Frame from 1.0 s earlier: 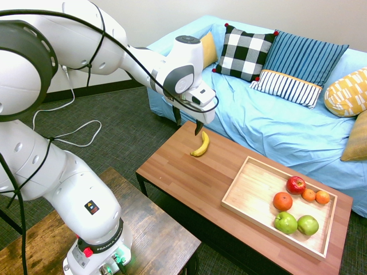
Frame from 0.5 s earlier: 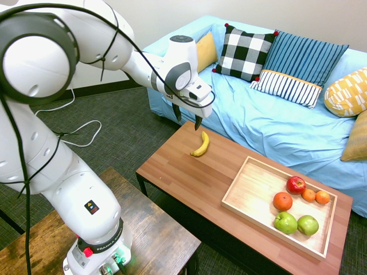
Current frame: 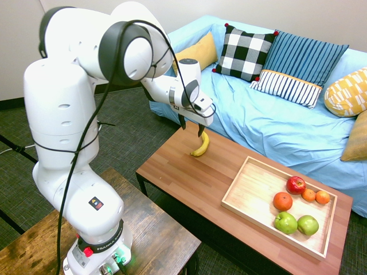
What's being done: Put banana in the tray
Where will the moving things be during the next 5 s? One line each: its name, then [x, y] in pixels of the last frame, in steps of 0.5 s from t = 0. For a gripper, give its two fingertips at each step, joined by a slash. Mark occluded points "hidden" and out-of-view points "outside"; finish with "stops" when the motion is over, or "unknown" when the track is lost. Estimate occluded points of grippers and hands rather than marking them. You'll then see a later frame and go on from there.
yellow banana: [202, 146] [202, 146] [202, 146] [202, 146] [202, 146] [202, 146] [202, 138] [220, 134] [237, 152] [250, 180] [255, 190]
white gripper with black fingers: [184, 129]/[199, 137] [191, 140]/[204, 147] [195, 144]/[208, 151] [197, 146]/[209, 153] [199, 147]/[208, 153] [200, 148]/[207, 152] [202, 140]/[206, 144] [220, 136]/[224, 141] [236, 154]/[241, 158] [249, 182]/[253, 186] [254, 192]/[259, 196]

